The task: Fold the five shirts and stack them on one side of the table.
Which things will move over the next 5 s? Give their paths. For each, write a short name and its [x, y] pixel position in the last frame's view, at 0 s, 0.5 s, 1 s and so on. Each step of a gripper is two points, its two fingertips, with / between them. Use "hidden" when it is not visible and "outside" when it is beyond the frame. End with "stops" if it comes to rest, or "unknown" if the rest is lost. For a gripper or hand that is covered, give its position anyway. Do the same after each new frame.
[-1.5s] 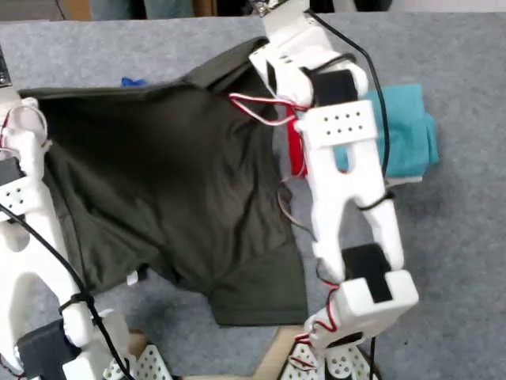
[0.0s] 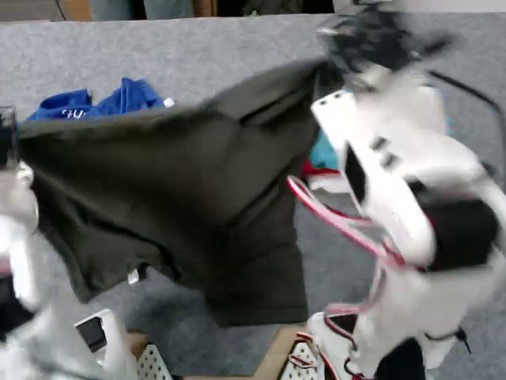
dark olive T-shirt: [186, 188] [187, 189] [188, 190] [190, 188] [193, 184] [207, 208] [202, 219] [202, 223] [202, 223] [199, 224] [194, 226]
left gripper: [22, 144]/[17, 142] [16, 163]/[10, 162] [9, 182]/[4, 182] [30, 177]/[25, 176] [69, 155]/[63, 153] [103, 239]/[96, 237] [107, 269]/[100, 268] [96, 295]/[90, 293] [84, 279]/[64, 275] [75, 263]/[52, 259] [73, 259]/[56, 256]
right gripper: [326, 68]/[334, 63] [317, 44]/[324, 40] [307, 19]/[315, 16] [290, 26]/[298, 23] [268, 53]/[275, 50] [291, 152]/[297, 148] [329, 249]/[334, 246] [323, 275]/[329, 272] [321, 257]/[334, 248] [312, 240]/[327, 228] [297, 231]/[311, 217]

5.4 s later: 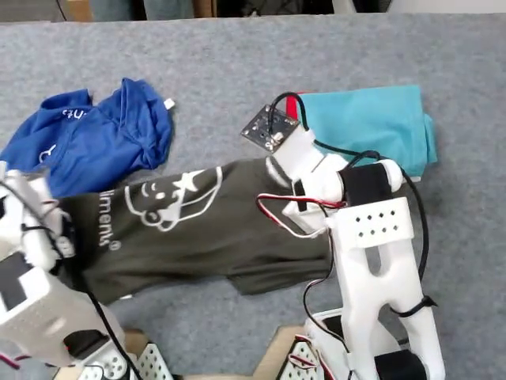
dark olive T-shirt: [190, 228] [154, 236] [149, 237] [149, 237] [149, 237] [149, 237] [147, 236] [145, 234] [138, 230] stops
left gripper: [71, 255]/[60, 253] [34, 251]/[21, 255] [31, 252]/[8, 259] [25, 255]/[4, 262] [20, 253]/[3, 263] [30, 253]/[7, 263] [32, 253]/[8, 263] stops
right gripper: [285, 223]/[297, 207] [253, 227]/[265, 212] [225, 199]/[235, 187] [232, 177]/[239, 170] [233, 239]/[234, 225] [227, 298]/[226, 285] [219, 290]/[218, 281] [209, 271]/[209, 265] [193, 234]/[193, 228] [181, 196]/[180, 190] [177, 202]/[176, 190]

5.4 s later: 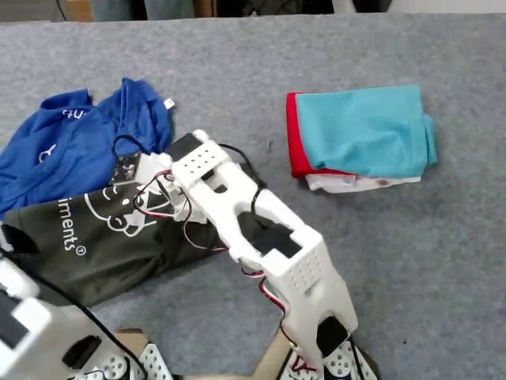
dark olive T-shirt: [136, 228] [132, 229] [128, 231] [136, 229] [167, 222] [195, 215] stops
left gripper: [38, 252]/[8, 261] [25, 253]/[6, 260] [12, 254]/[3, 259] [34, 234]/[29, 236] [119, 206]/[113, 206] [207, 190]/[201, 189] [235, 192]/[229, 191] [179, 209]/[170, 210] [123, 226]/[110, 229] [76, 240]/[62, 245] [72, 243]/[58, 248]
right gripper: [177, 222]/[176, 206] [175, 204]/[177, 187] [173, 186]/[178, 168] [198, 153]/[205, 135] [260, 116]/[270, 99] [319, 98]/[333, 81] [325, 103]/[338, 87] [267, 135]/[277, 120] [208, 166]/[216, 153] [162, 192]/[168, 179] [166, 192]/[172, 181]

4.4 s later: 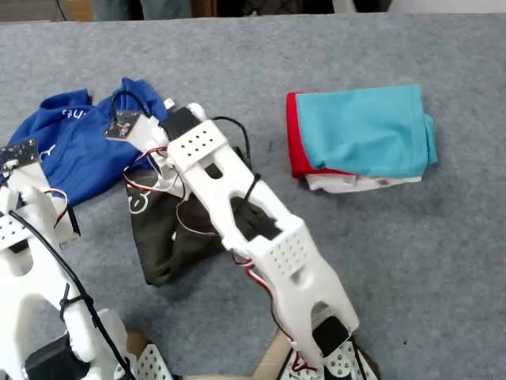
dark olive T-shirt: [195, 215] [195, 215] [195, 215] [195, 215] [195, 215] [195, 216] [197, 217] [198, 217] [205, 215] stops
left gripper: [77, 239]/[63, 244] [73, 243]/[59, 247] [62, 245]/[49, 250] [52, 245]/[39, 250] [62, 240]/[48, 245] [62, 240]/[49, 245] [64, 239]/[50, 245] [65, 239]/[51, 245] [72, 232]/[58, 237] [133, 203]/[119, 205] [156, 208]/[145, 207]
right gripper: [161, 192]/[168, 179] [165, 192]/[171, 181] [181, 202]/[186, 193] [216, 211]/[223, 201] [206, 204]/[215, 192] [220, 225]/[228, 217] [236, 219]/[244, 209] [226, 222]/[235, 212] [265, 228]/[272, 223] [270, 214]/[281, 205] [268, 235]/[281, 225]

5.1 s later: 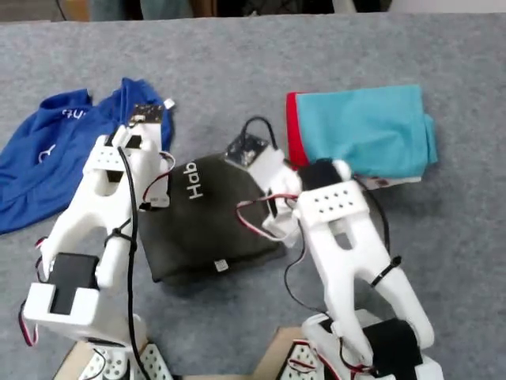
dark olive T-shirt: [205, 215] [204, 215] [203, 215] [202, 215] [201, 215] [221, 200] [271, 162] [320, 129] [352, 122] [346, 135] [346, 135]
left gripper: [158, 211]/[148, 210] [151, 206]/[140, 206] [144, 201]/[133, 203] [138, 196]/[125, 199] [130, 192]/[117, 196] [125, 190]/[112, 194] [122, 191]/[110, 194] [120, 191]/[108, 195] [119, 190]/[105, 194] [114, 188]/[95, 192] [81, 176]/[61, 184]
right gripper: [267, 241]/[281, 231] [253, 241]/[271, 233] [239, 242]/[260, 235] [225, 242]/[250, 237] [231, 238]/[246, 236] [254, 215]/[262, 213] [301, 162]/[309, 161] [353, 118]/[361, 117] [411, 112]/[421, 113] [411, 116]/[433, 120] [383, 123]/[402, 128]

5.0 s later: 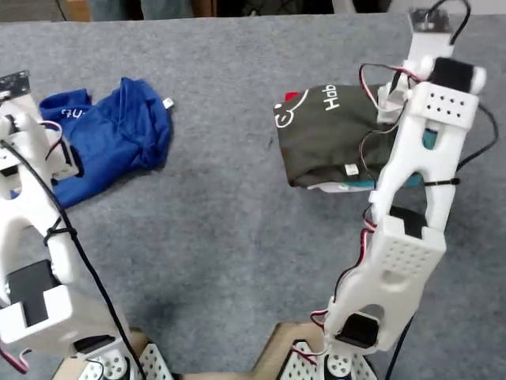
royal blue T-shirt: [79, 150] [79, 150] [80, 154] [84, 179] [87, 203] [85, 206] [90, 205] [108, 195] [115, 199] [82, 222] [55, 242]
left gripper: [81, 176]/[61, 184] [81, 175]/[43, 190] [73, 189]/[56, 195] [77, 228]/[68, 230] [70, 269]/[59, 273] [36, 288]/[21, 293] [49, 261]/[30, 275] [122, 214]/[92, 215] [101, 233]/[92, 233] [63, 276]/[54, 277] [38, 295]/[28, 298]
right gripper: [383, 123]/[402, 128] [387, 130]/[398, 133] [378, 102]/[396, 104] [319, 89]/[339, 86] [237, 114]/[254, 106] [171, 177]/[182, 168] [169, 176]/[175, 172] [210, 161]/[216, 157] [221, 198]/[228, 193] [174, 206]/[186, 198] [141, 203]/[157, 192]

